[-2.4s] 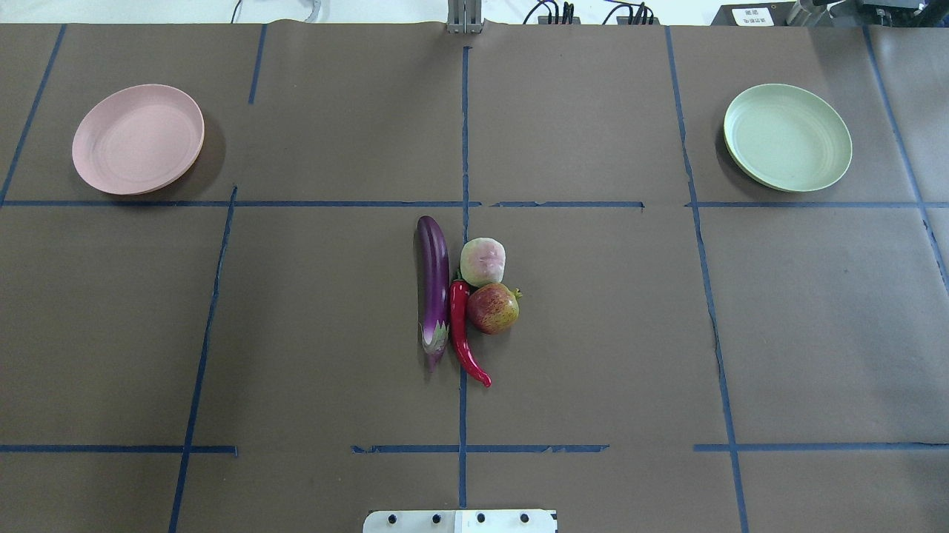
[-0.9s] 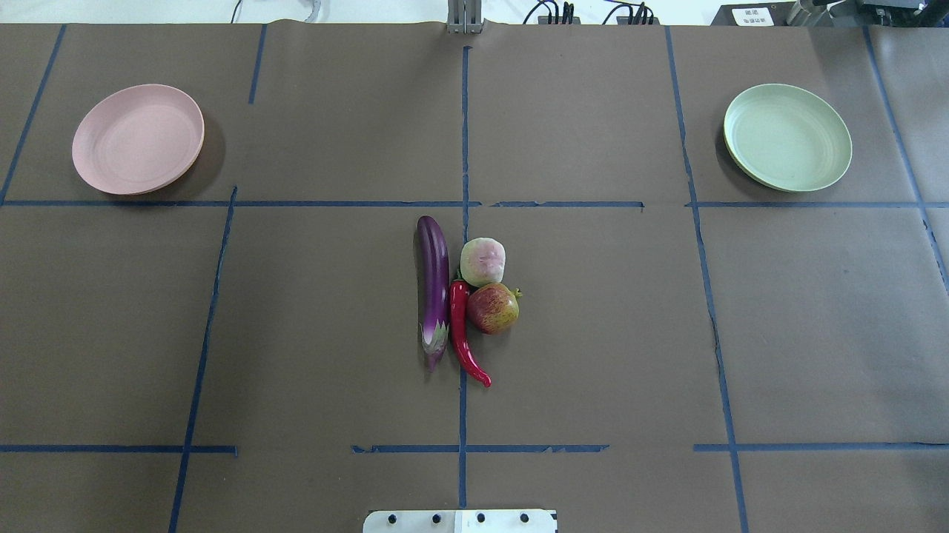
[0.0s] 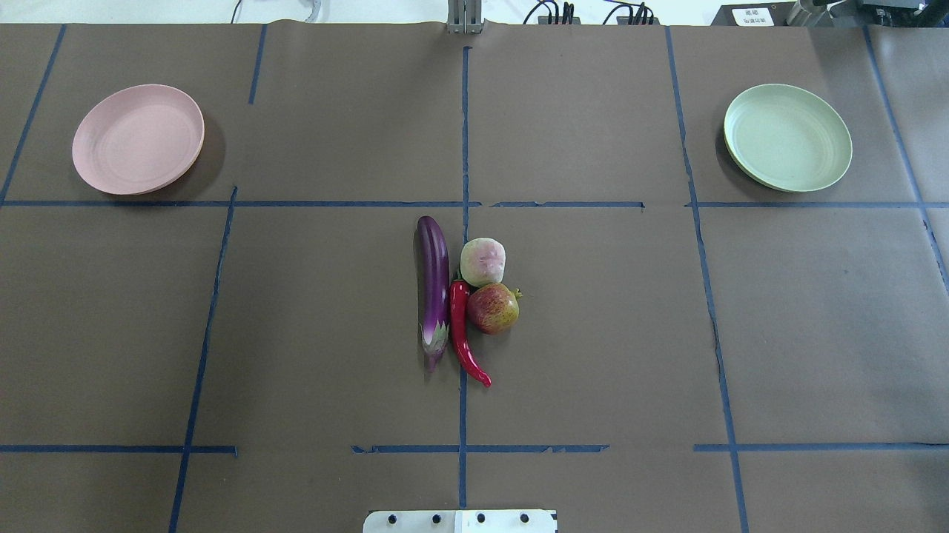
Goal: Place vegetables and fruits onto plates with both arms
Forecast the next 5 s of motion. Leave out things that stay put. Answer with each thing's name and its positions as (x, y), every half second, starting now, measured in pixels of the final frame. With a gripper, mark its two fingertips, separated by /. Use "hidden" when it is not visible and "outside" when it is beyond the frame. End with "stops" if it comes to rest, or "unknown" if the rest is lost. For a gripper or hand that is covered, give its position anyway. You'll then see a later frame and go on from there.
red-green pomegranate: (494, 308) (494, 308) (494, 308) (494, 308) (494, 308) (494, 308) (494, 308) (499, 312) (550, 316) (637, 250) (724, 165)
robot's left gripper: outside outside outside outside outside outside outside outside outside (23, 234)/(81, 242) (182, 244)/(237, 254)
robot's right gripper: outside (879, 261)/(936, 263) (657, 253)/(715, 267) (515, 277)/(569, 307) (486, 282)/(534, 315) (476, 295)/(523, 328) (465, 296)/(511, 327) (475, 301)/(515, 327) (522, 311)/(567, 337) (612, 245)/(663, 259) (701, 164)/(750, 168)

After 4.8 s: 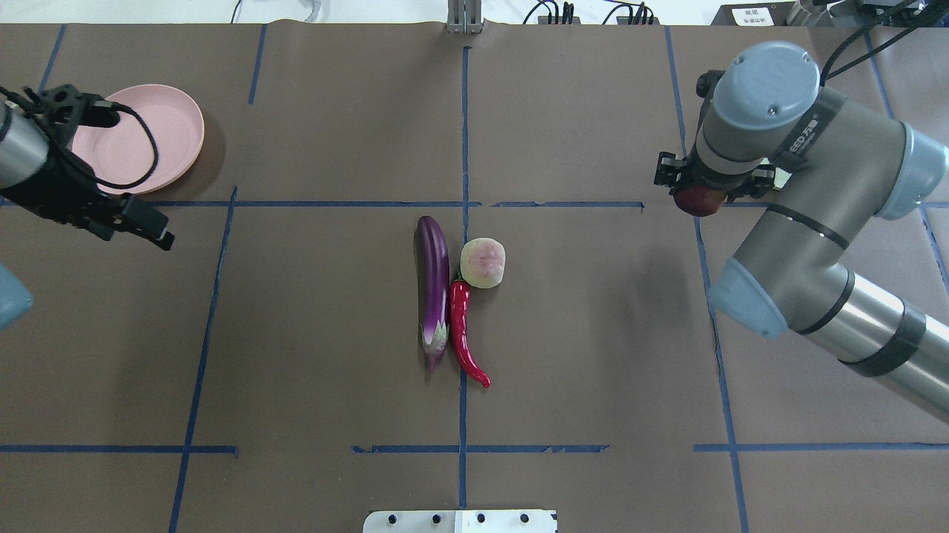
purple eggplant: (433, 289) (433, 289) (433, 289) (432, 289) (431, 289) (428, 279) (368, 199) (249, 136) (155, 104) (117, 103) (117, 114)
red-green pomegranate: (700, 192) (762, 137) (794, 130) (797, 138) (779, 144) (764, 150) stops
robot's left gripper: (120, 237)/(175, 246) (271, 265)/(329, 273) (351, 291)/(407, 298) (387, 322)/(438, 329) (410, 330)/(454, 338) (425, 324)/(445, 328) (373, 241)/(390, 241) (249, 177)/(267, 175) (144, 138)/(162, 139) (106, 132)/(127, 135) (87, 125)/(145, 130)
robot's right gripper: (675, 189)/(726, 196) (739, 139)/(786, 140) (775, 129)/(823, 127) (769, 130)/(826, 128) (756, 130)/(812, 129) (734, 122)/(788, 124) (648, 146)/(701, 160) (560, 202)/(612, 225) (487, 236)/(538, 266) (454, 242)/(501, 274) (453, 234)/(497, 266)

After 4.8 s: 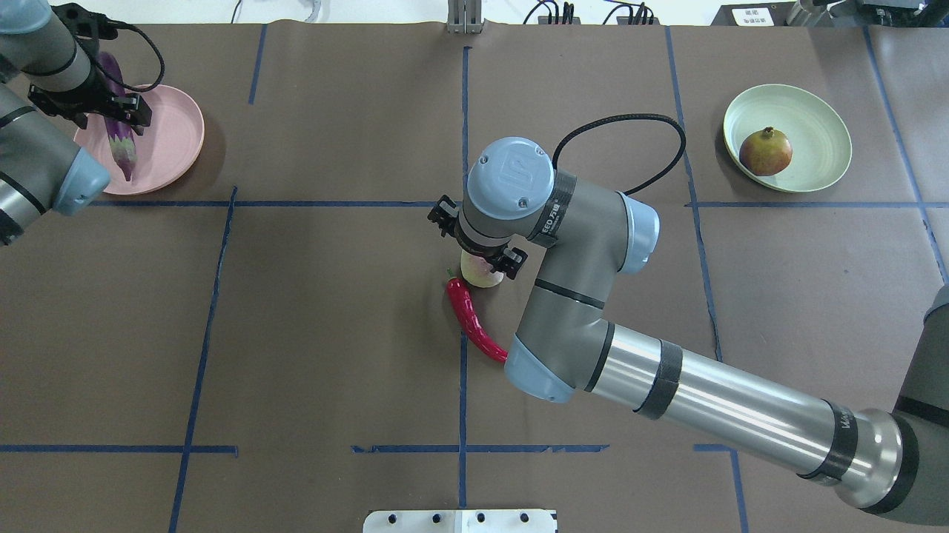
red chili pepper: (477, 324) (477, 324) (477, 324) (477, 324) (477, 324) (477, 324) (477, 324) (477, 324) (477, 324) (477, 324) (421, 270)
pale pink peach: (482, 262) (482, 262) (482, 262) (483, 261) (493, 250) (601, 168) (707, 90) (788, 73) (800, 100) (791, 113) (790, 114)
robot's left gripper: (89, 126)/(141, 132) (90, 122)/(147, 127) (96, 119)/(153, 121) (101, 118)/(159, 119) (172, 152)/(226, 147) (281, 230)/(334, 220) (361, 303)/(414, 289) (406, 339)/(460, 321) (438, 346)/(490, 326) (447, 338)/(495, 320) (472, 318)/(484, 313)
robot's right gripper: (448, 234)/(493, 267) (458, 235)/(503, 267) (460, 241)/(505, 272) (462, 254)/(507, 283) (476, 239)/(512, 262) (551, 169)/(591, 187) (684, 84)/(729, 92) (769, 67)/(816, 70) (780, 97)/(825, 101) (763, 111)/(818, 115) (771, 100)/(827, 104)

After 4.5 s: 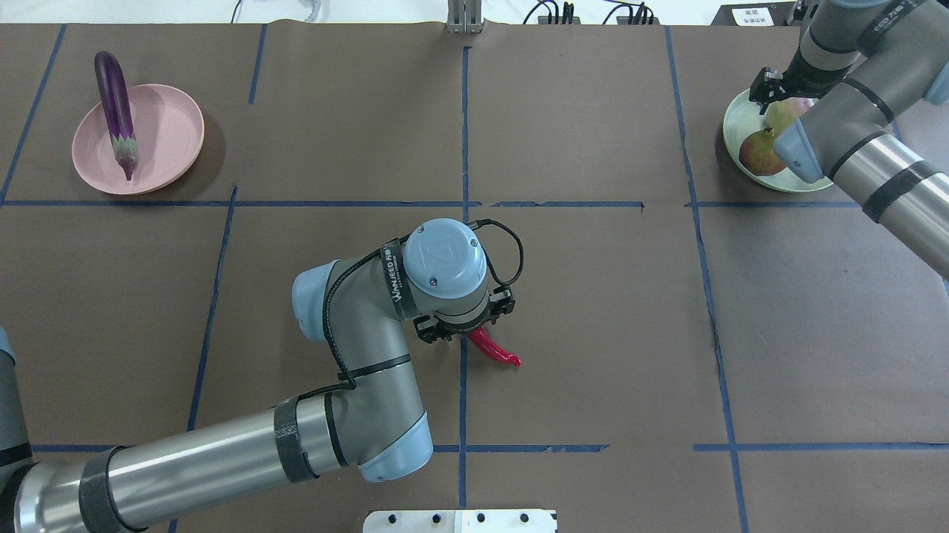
red chili pepper: (477, 324) (416, 265) (355, 206) (233, 156) (140, 134) (143, 143) stops
robot's left gripper: (449, 337)/(495, 320) (471, 314)/(483, 309) (373, 216)/(386, 212) (209, 144)/(223, 144) (126, 136)/(138, 137) (147, 140)/(161, 141) (82, 89)/(136, 89) outside/(4, 89) outside outside outside
robot's right gripper: (763, 112)/(818, 115) (772, 98)/(828, 102) (796, 111)/(853, 118) (821, 152)/(878, 162) (828, 163)/(885, 173) (819, 165)/(877, 174) (844, 158)/(903, 166) outside outside outside outside

